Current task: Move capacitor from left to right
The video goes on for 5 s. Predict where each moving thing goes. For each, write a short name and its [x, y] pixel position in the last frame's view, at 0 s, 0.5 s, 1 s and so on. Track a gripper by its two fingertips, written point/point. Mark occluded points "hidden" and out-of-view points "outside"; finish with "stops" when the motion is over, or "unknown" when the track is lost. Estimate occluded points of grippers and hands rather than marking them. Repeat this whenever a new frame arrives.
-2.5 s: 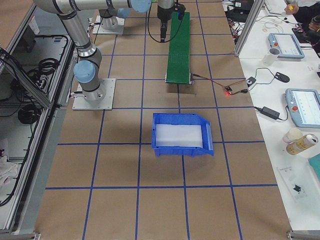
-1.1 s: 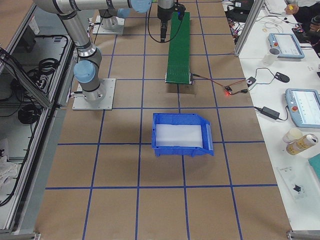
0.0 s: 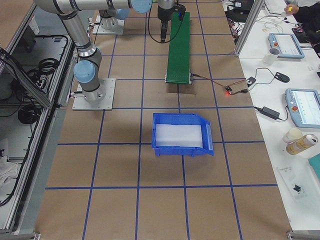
robot's left gripper: outside outside outside [181, 6]/[181, 8] [183, 12]/[183, 14] [183, 15]/[183, 17] [183, 16]/[183, 19] [183, 14]/[184, 20] [176, 3]/[178, 9] outside outside
robot's right gripper: [164, 33]/[163, 43] [164, 33]/[163, 43] [164, 33]/[163, 43] [164, 33]/[163, 43] [165, 35]/[164, 45] [167, 41]/[165, 50] [168, 45]/[169, 54] [173, 53]/[174, 63] [180, 59]/[180, 71] [181, 65]/[182, 77] [181, 66]/[182, 78]

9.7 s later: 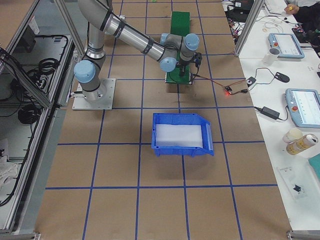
dark cylindrical capacitor: hidden hidden [178, 71] [180, 87] [181, 108] [183, 127] [177, 139] stops
robot's right gripper: [182, 64]/[181, 75] [181, 63]/[179, 74] [179, 70]/[179, 75] [186, 74]/[187, 77] [186, 100]/[188, 104] [181, 128]/[184, 132] [178, 134]/[183, 142] [175, 105]/[184, 117] [175, 65]/[182, 75] [172, 37]/[176, 46] [171, 31]/[173, 40]

